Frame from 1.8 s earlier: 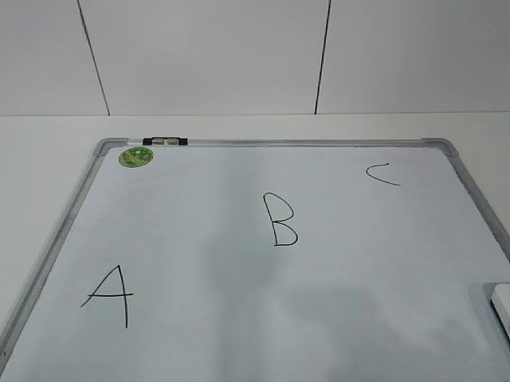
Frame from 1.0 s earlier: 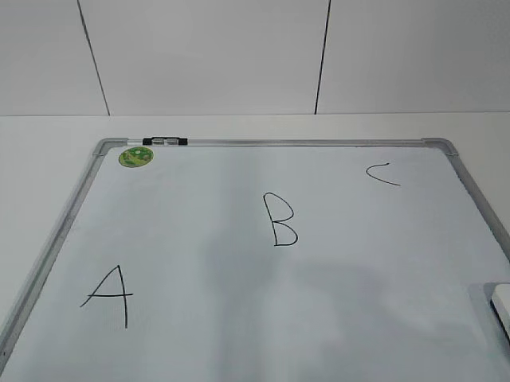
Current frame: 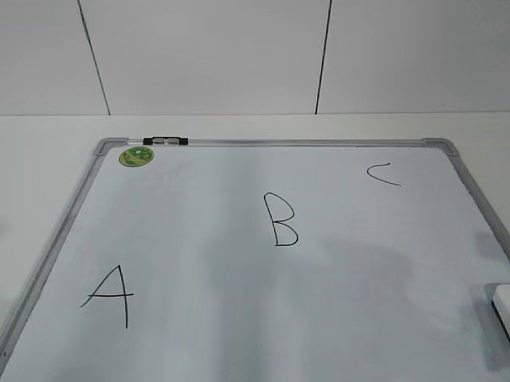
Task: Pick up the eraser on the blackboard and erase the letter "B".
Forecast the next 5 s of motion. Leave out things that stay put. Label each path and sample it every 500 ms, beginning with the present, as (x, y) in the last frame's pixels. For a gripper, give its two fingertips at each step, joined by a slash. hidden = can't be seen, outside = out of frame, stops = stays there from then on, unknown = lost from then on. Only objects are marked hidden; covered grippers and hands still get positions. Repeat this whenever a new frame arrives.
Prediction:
robot's left gripper: outside outside outside/(15, 192) (44, 190)/(62, 190) (54, 213)/(71, 213) (57, 217)/(74, 216) (56, 217)/(73, 216) (57, 218)/(73, 218) (65, 218)/(67, 218) stops

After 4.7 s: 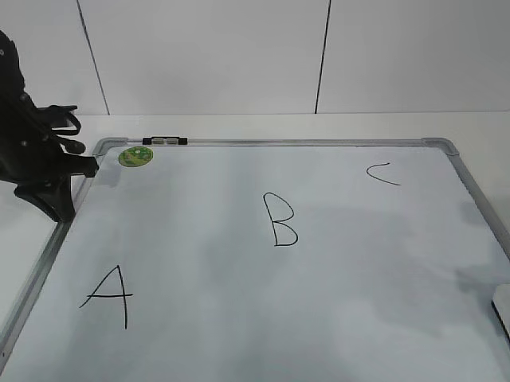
white board eraser: (505, 310) (505, 310) (505, 310) (505, 310) (505, 310) (508, 313) (508, 300) (506, 255) (445, 220) (369, 205) (347, 209)
robot's right gripper: outside outside outside outside outside outside outside outside (427, 213)/(475, 212) (335, 199)/(373, 194) (322, 211)/(359, 206)

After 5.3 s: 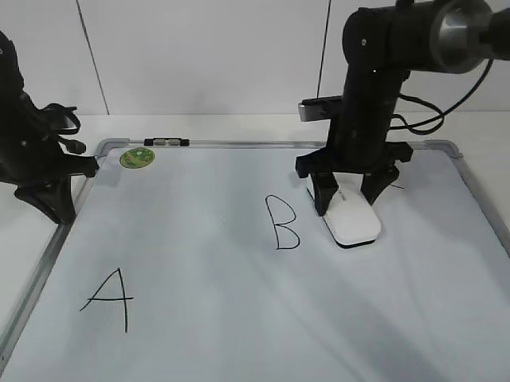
white board eraser: (346, 209) (282, 234) (239, 244) (257, 226) (282, 206) (262, 211) (244, 238) (281, 225) (322, 207) (374, 158) (450, 123)
robot's right gripper: (318, 214)/(355, 207) (249, 250)/(285, 234) (213, 248)/(251, 231) (239, 220)/(275, 210) (299, 189)/(334, 185) (234, 219)/(269, 206) (213, 247)/(249, 230) (245, 241)/(281, 227) (307, 208)/(342, 203) (322, 145)/(362, 142) (430, 118)/(478, 117)

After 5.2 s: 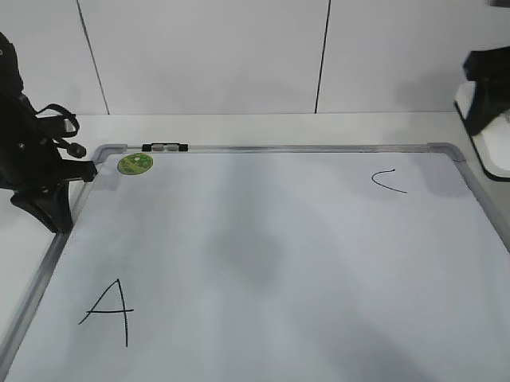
white board eraser: (496, 131) (500, 201) (490, 227) (488, 231) (486, 234) (483, 237) stops
robot's left gripper: (65, 230)/(66, 230) (65, 230)/(66, 230) (65, 230)/(66, 230) (65, 230)/(66, 230) (65, 230)/(66, 230) (64, 230)/(66, 230) (63, 231)/(66, 230) (29, 221)/(52, 220) outside/(0, 128) outside outside
robot's right gripper: (478, 131)/outside (492, 195)/outside (470, 228)/outside (469, 237)/outside (470, 237)/outside (467, 234)/outside (467, 151)/outside outside outside outside outside

